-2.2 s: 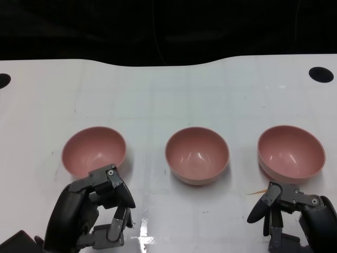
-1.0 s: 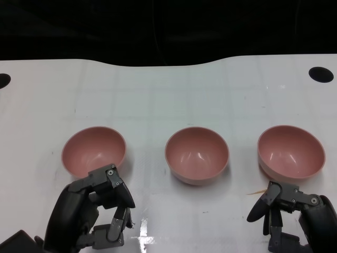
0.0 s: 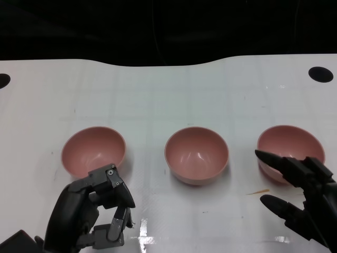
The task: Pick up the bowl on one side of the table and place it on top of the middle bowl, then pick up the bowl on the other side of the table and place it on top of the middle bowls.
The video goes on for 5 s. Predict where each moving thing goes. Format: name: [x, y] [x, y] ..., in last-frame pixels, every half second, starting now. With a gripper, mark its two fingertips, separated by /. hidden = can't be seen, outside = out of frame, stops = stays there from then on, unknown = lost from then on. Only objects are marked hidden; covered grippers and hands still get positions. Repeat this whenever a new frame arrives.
pink bowl: [291, 154] [291, 154] [291, 154] [273, 139] [249, 121] [221, 117] [199, 131] [196, 141] [196, 144] stops
left black robot gripper: [126, 198]/[134, 207] [127, 198]/[134, 207] [127, 197]/[135, 206] [128, 197]/[135, 206] [128, 198]/[135, 207] [128, 198]/[136, 207] [129, 198]/[137, 208] [131, 201]/[140, 210] [131, 201]/[141, 210] [131, 199]/[141, 208] [134, 198]/[142, 196]
right black robot gripper: [260, 198]/[255, 151] [270, 191]/[267, 139] [277, 191]/[272, 146] [260, 177]/[256, 141] [237, 159]/[234, 133] [213, 155]/[210, 135] [198, 168]/[190, 149] [196, 176]/[183, 158] [202, 182]/[187, 153] [213, 185]/[198, 139] [236, 191]/[216, 162]

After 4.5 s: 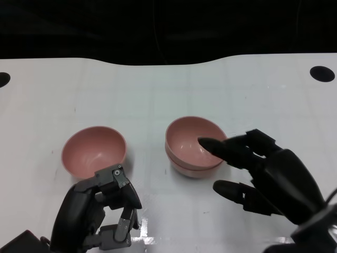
pink bowl: [94, 155] [94, 155] [94, 155] [94, 155] [94, 155] [94, 155] [94, 155] [94, 155] [96, 154] [103, 143] [121, 119]
left black robot gripper: [131, 199]/[141, 208] [134, 198]/[142, 196] [138, 196]/[144, 184] [137, 195]/[143, 169] [121, 195]/[127, 139] [107, 190]/[114, 119] [98, 180]/[110, 117] [97, 182]/[115, 137] [99, 181]/[115, 157] [110, 171]/[115, 156] [132, 151]/[129, 133]
right black robot gripper: [213, 185]/[198, 139] [236, 191]/[216, 162] [258, 196]/[235, 185] [276, 200]/[250, 205] [276, 199]/[251, 210] [273, 198]/[249, 213] [269, 198]/[243, 215] [267, 198]/[242, 215] stops

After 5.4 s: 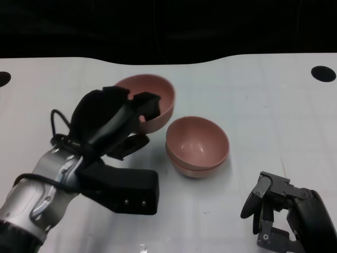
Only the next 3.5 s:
pink bowl: [142, 104] [190, 108] [195, 132] [197, 141] stops
left black robot gripper: [149, 139]/[147, 120] [185, 144]/[188, 127] [183, 166]/[196, 145] [176, 173]/[190, 147] [167, 173]/[175, 138] [157, 172]/[160, 130] [129, 187]/[145, 186] [119, 197]/[134, 206]
right black robot gripper: [267, 199]/[242, 217] [267, 200]/[242, 218] [267, 200]/[242, 218] [268, 200]/[242, 219] [268, 201]/[243, 220] [268, 202]/[243, 221] [269, 204]/[244, 223] [273, 206]/[248, 224]

